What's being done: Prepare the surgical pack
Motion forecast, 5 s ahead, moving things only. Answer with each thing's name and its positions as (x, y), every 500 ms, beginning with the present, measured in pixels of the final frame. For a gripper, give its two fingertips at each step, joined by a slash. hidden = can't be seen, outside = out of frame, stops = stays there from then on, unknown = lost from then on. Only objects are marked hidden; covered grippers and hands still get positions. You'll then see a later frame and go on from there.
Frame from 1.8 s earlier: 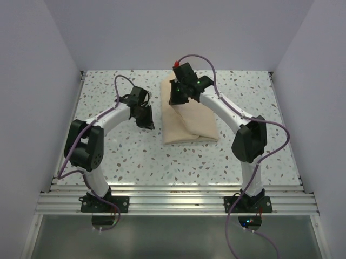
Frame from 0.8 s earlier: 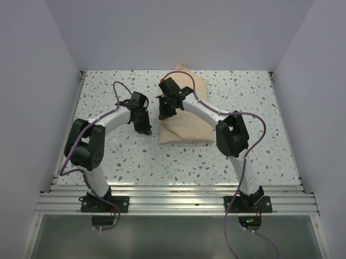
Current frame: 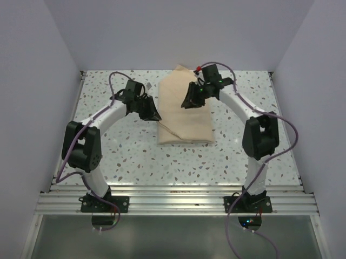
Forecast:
robot's left gripper: (159, 119)/(161, 119) (169, 123)/(169, 123) (169, 121)/(169, 120) (169, 121)/(169, 121) (168, 120)/(168, 120) (166, 95)/(167, 94) (165, 107)/(165, 106) (163, 108)/(163, 107) (166, 108)/(166, 107) (165, 109)/(165, 109) (163, 110)/(164, 110)
robot's right gripper: (181, 107)/(184, 108) (177, 133)/(177, 133) (179, 136)/(179, 136) (186, 141)/(186, 141) (200, 124)/(200, 124) (202, 95)/(202, 95) (200, 110)/(200, 110) (202, 105)/(202, 105) (184, 106)/(184, 106) (191, 106)/(191, 106) (208, 111)/(208, 111)

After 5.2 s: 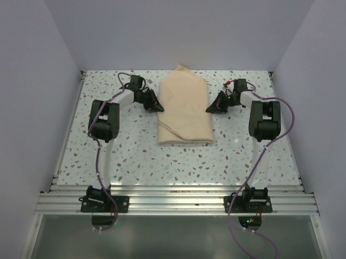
robot's left gripper: (163, 110)/(164, 110) (164, 101)/(165, 100) (164, 97)/(164, 96) (164, 89)/(165, 88) (163, 89)/(164, 88) (154, 80)/(158, 77) (157, 87)/(162, 84) (159, 85)/(163, 83) (162, 85)/(162, 85) (159, 84)/(159, 84) (160, 103)/(160, 103)
robot's right gripper: (206, 111)/(206, 111) (204, 96)/(204, 96) (200, 100)/(200, 100) (199, 86)/(199, 86) (199, 87)/(199, 87) (204, 77)/(208, 80) (204, 85)/(210, 89) (202, 83)/(206, 86) (199, 84)/(199, 84) (201, 78)/(201, 78) (206, 97)/(206, 97)

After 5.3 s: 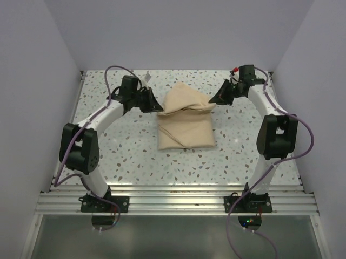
beige cloth-wrapped surgical pack: (186, 118) (187, 130) (187, 141) (186, 148) (185, 151) (185, 151) (184, 150) (178, 146) (171, 142) stops
robot's left gripper: (162, 109)/(162, 109) (161, 127)/(161, 127) (161, 137)/(161, 137) (158, 147)/(158, 147) (152, 152)/(157, 152) (146, 140)/(151, 140) (147, 136)/(151, 135) (144, 131)/(150, 130) (147, 124)/(156, 121) (149, 123)/(156, 120) (155, 122)/(159, 120)
robot's right gripper: (210, 103)/(210, 103) (213, 119)/(213, 119) (214, 133)/(214, 133) (214, 147)/(214, 147) (213, 152)/(219, 155) (214, 163)/(216, 163) (207, 177)/(207, 177) (205, 163)/(205, 163) (204, 140)/(204, 140) (198, 154)/(199, 154) (196, 157)/(196, 157)

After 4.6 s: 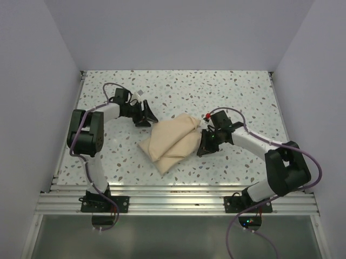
robot's left gripper: (151, 125)/(158, 121) (157, 121)/(159, 119) (155, 124)/(160, 121) (161, 124)/(161, 124) (170, 114)/(170, 114) (186, 131)/(186, 131) (194, 146)/(194, 146) (196, 164)/(197, 164) (194, 169)/(196, 169) (179, 145)/(189, 150) (173, 154)/(185, 164)
robot's right gripper: (197, 154)/(198, 154) (196, 158)/(196, 158) (195, 157)/(195, 157) (194, 158)/(194, 158) (191, 155)/(191, 155) (187, 152)/(187, 152) (214, 149)/(214, 149) (209, 149)/(209, 149) (203, 149)/(203, 149) (208, 145)/(208, 145) (215, 142)/(217, 144)

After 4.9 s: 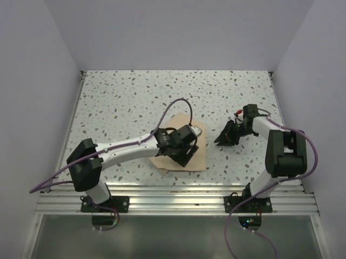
robot's left gripper: (174, 153)/(185, 162) (170, 152)/(180, 161) (169, 155)/(179, 164) (171, 157)/(174, 160) (176, 154)/(176, 154) (178, 153)/(178, 153) (178, 154)/(178, 154) (178, 155)/(178, 155) (180, 153)/(180, 153) (181, 151)/(181, 151) (183, 151)/(183, 151)
robot's right gripper: (215, 142)/(217, 144) (215, 146)/(217, 149) (215, 147)/(217, 150) (215, 147)/(217, 149) (207, 145)/(207, 146) (193, 130)/(193, 130) (191, 142)/(191, 142) (201, 145)/(201, 145) (196, 151)/(196, 151) (186, 148)/(186, 148) (178, 145)/(178, 145)

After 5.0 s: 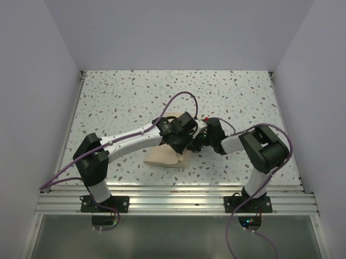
beige cloth-wrapped surgical pack: (173, 140) (174, 142) (174, 144) (174, 144) (174, 144) (174, 144) (174, 144) (172, 140) (171, 127) (170, 125) (169, 125)
robot's left gripper: (183, 151)/(183, 151) (185, 154)/(185, 154) (183, 155)/(189, 161) (184, 150)/(190, 154) (184, 151)/(189, 155) (189, 149)/(194, 153) (188, 166)/(190, 168) (186, 166)/(188, 167) (166, 152)/(170, 153) (167, 138)/(170, 139) (158, 149)/(161, 149)
robot's right gripper: (178, 145)/(178, 145) (202, 132)/(202, 132) (202, 138)/(202, 138) (188, 156)/(188, 156) (192, 151)/(192, 151) (198, 130)/(198, 130) (192, 143)/(192, 143) (191, 140)/(191, 140) (193, 136)/(193, 136) (191, 115)/(191, 115) (188, 127)/(188, 127)

